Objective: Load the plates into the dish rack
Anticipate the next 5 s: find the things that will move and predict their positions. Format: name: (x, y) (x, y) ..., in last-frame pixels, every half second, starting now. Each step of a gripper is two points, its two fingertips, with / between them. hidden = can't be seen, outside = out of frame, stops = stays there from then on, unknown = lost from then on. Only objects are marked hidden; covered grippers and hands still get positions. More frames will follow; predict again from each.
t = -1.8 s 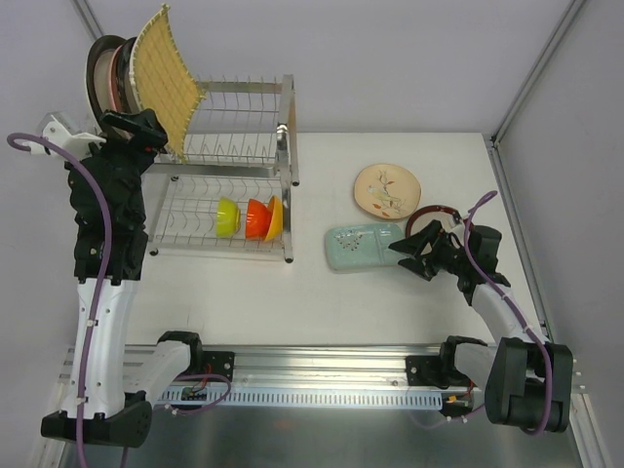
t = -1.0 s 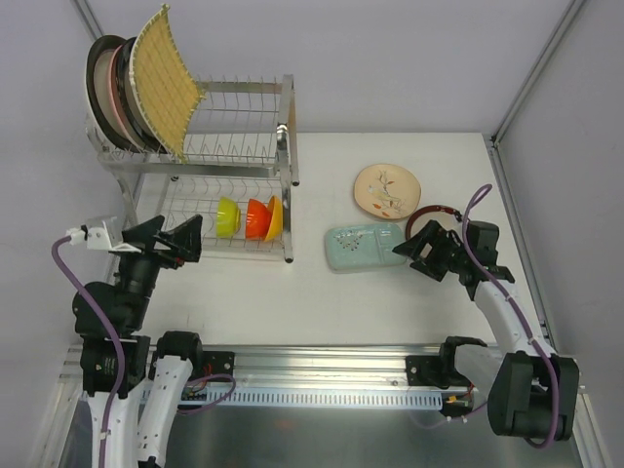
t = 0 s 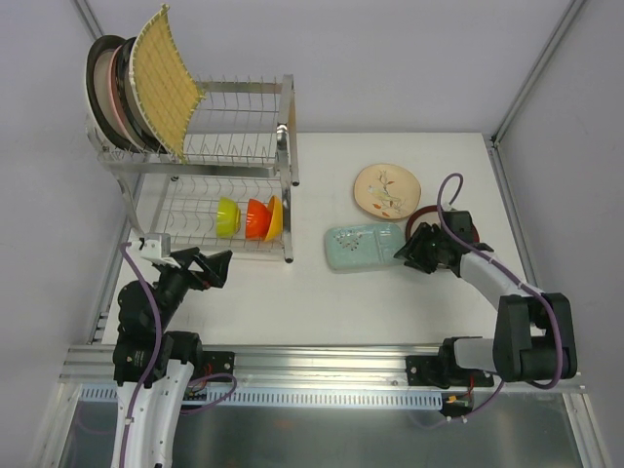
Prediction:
pale green rectangular plate: (365, 246) (360, 246) (360, 245) (360, 245) (357, 245) (359, 247) (360, 247) (360, 247) (360, 247) (358, 247) (353, 249)
robot's left gripper: (198, 247)/(229, 249) (198, 247)/(229, 249) (199, 247)/(230, 249) (199, 247)/(230, 249) (199, 247)/(230, 249) (199, 247)/(230, 249) (200, 247)/(231, 250) (202, 248)/(232, 250) (202, 248)/(232, 250) (202, 248)/(233, 250) (212, 249)/(241, 252)
robot's right gripper: (396, 255)/(405, 262) (391, 268)/(393, 269) (384, 277)/(392, 281) (384, 249)/(398, 251) (362, 266)/(376, 268) (339, 265)/(352, 267) (377, 241)/(396, 246) (376, 242)/(392, 247) (370, 239)/(385, 242) (367, 240)/(374, 241) (369, 243)/(369, 243)

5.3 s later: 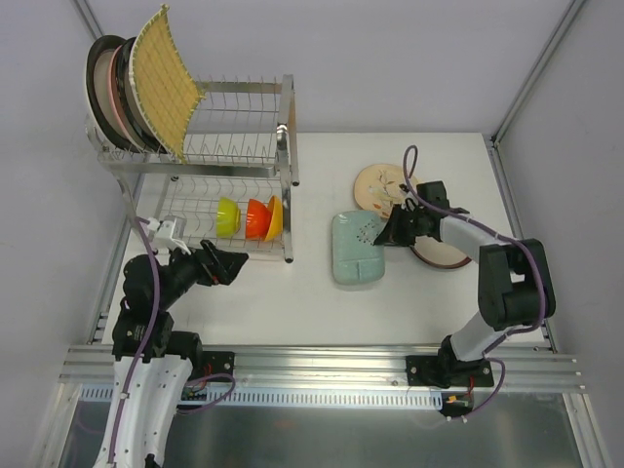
pale green rectangular plate: (358, 248) (369, 221) (378, 202) (378, 191) (379, 182) (380, 179) (381, 177) (383, 176) (386, 183) (388, 192) (387, 160)
robot's left gripper: (221, 250)/(246, 252) (245, 238)/(266, 240) (297, 222)/(325, 226) (324, 205)/(358, 209) (342, 196)/(371, 200) (348, 195)/(370, 197) (350, 194)/(372, 195) (353, 194)/(365, 194) (357, 189)/(364, 190) (354, 188)/(360, 188) (349, 175)/(355, 176)
robot's right gripper: (377, 242)/(377, 242) (391, 221)/(391, 221) (400, 208)/(400, 208) (399, 198)/(399, 198) (393, 194)/(393, 194) (394, 192)/(394, 192) (395, 192)/(395, 192) (395, 192)/(395, 192) (391, 198)/(391, 204) (385, 202)/(387, 213) (379, 209)/(386, 222)

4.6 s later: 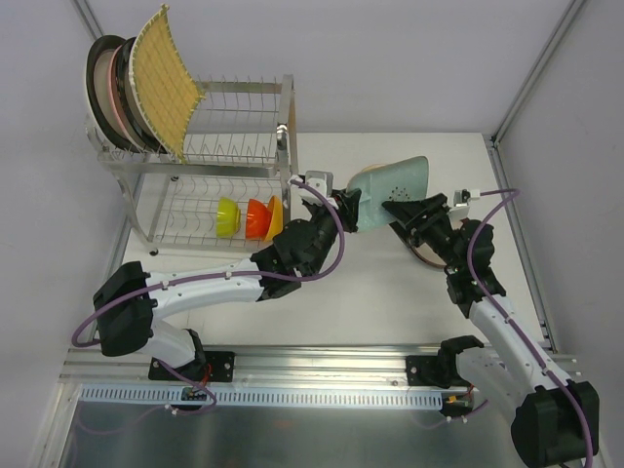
pale green rectangular plate: (388, 194) (386, 149) (380, 105) (276, 77) (185, 59) (174, 86) (196, 94) (202, 92) (188, 86) (191, 83) (201, 87)
robot's left gripper: (354, 187)/(359, 187) (349, 166)/(354, 167) (342, 106)/(348, 107) (264, 70)/(271, 69) (137, 80)/(145, 78) (131, 97)/(138, 95) (157, 93)/(163, 91) (178, 83)/(184, 82) (163, 77)/(169, 75) (166, 74)/(172, 72) (172, 73)/(178, 72)
robot's right gripper: (385, 203)/(386, 215) (378, 211)/(388, 219) (375, 238)/(391, 236) (372, 245)/(392, 241) (369, 252)/(391, 247) (367, 258)/(391, 250) stops

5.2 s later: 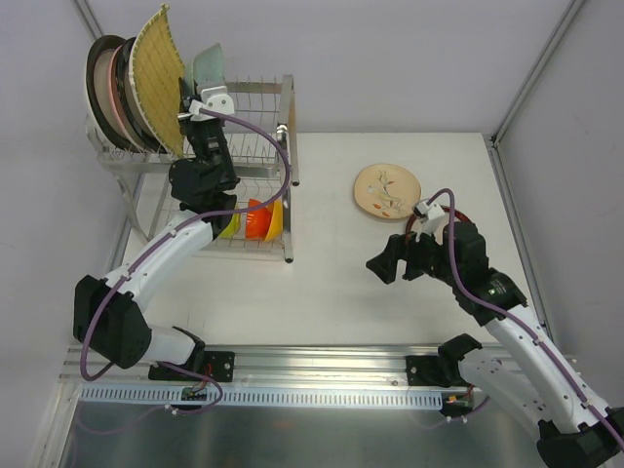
pale green rectangular plate: (205, 90) (203, 94) (202, 105) (201, 114) (202, 116) (203, 117) (203, 117) (203, 117) (204, 116) (204, 113) (204, 106)
robot's left gripper: (180, 75)/(186, 75) (182, 83)/(187, 82) (174, 100)/(179, 99) (175, 107)/(184, 107) (174, 117)/(191, 117) (162, 121)/(195, 121) (144, 101)/(189, 99) (155, 85)/(197, 85) (174, 91)/(189, 92) (175, 93)/(182, 93) (175, 92)/(183, 92)

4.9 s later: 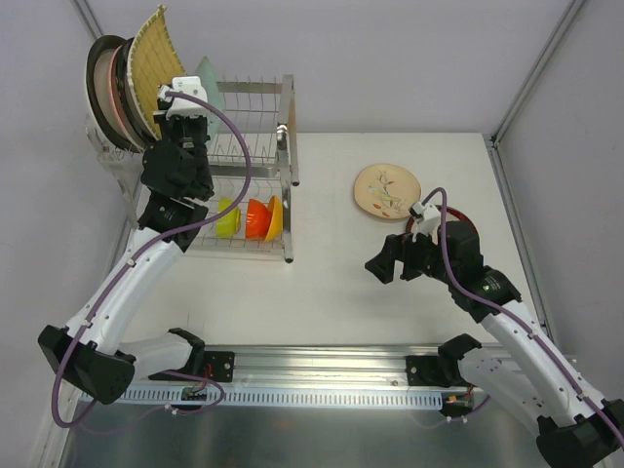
robot's left gripper: (172, 93)/(180, 92) (180, 88)/(188, 88) (179, 95)/(187, 95) (180, 105)/(188, 105) (166, 113)/(198, 111) (150, 107)/(199, 102) (140, 125)/(191, 121) (176, 192)/(218, 196) (195, 233)/(231, 239) stops
robot's right gripper: (367, 264)/(393, 255) (367, 264)/(393, 255) (367, 265)/(393, 256) (367, 265)/(393, 256) (367, 265)/(393, 256) (367, 265)/(393, 256) (370, 257)/(397, 253) (379, 239)/(405, 249) (401, 215)/(424, 231) (408, 194)/(424, 205) (408, 180)/(424, 190)

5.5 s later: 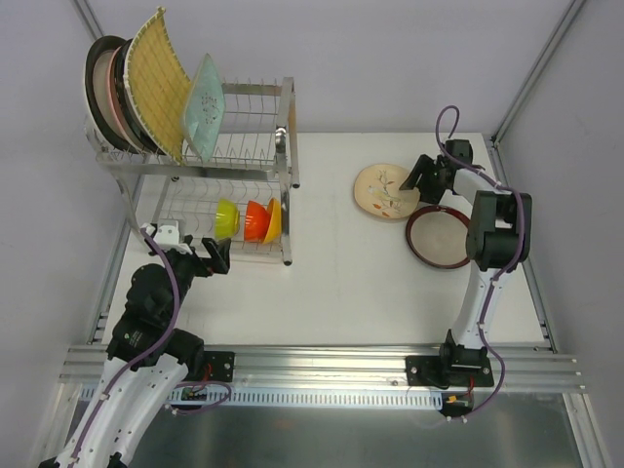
beige round plate with bird pattern: (387, 191) (376, 191) (369, 193) (368, 188) (372, 185) (368, 201) (352, 229) (341, 242) (339, 239) (337, 245) (336, 249)
robot's left gripper: (192, 234)/(228, 237) (194, 235)/(231, 238) (198, 236)/(234, 241) (213, 238)/(246, 245) (233, 233)/(261, 234) (271, 243)/(299, 244) (285, 245)/(316, 246) (295, 248)/(321, 248) (303, 245)/(318, 244) (310, 246)/(315, 245) (302, 254)/(307, 254)
robot's right gripper: (402, 189)/(417, 198) (394, 194)/(403, 200) (391, 199)/(392, 200) (392, 199)/(393, 200) (400, 192)/(400, 193) (401, 211)/(402, 212) (387, 233)/(387, 234) (373, 244)/(373, 244) (371, 241)/(371, 242) (370, 245)/(370, 245) (367, 252)/(377, 255)

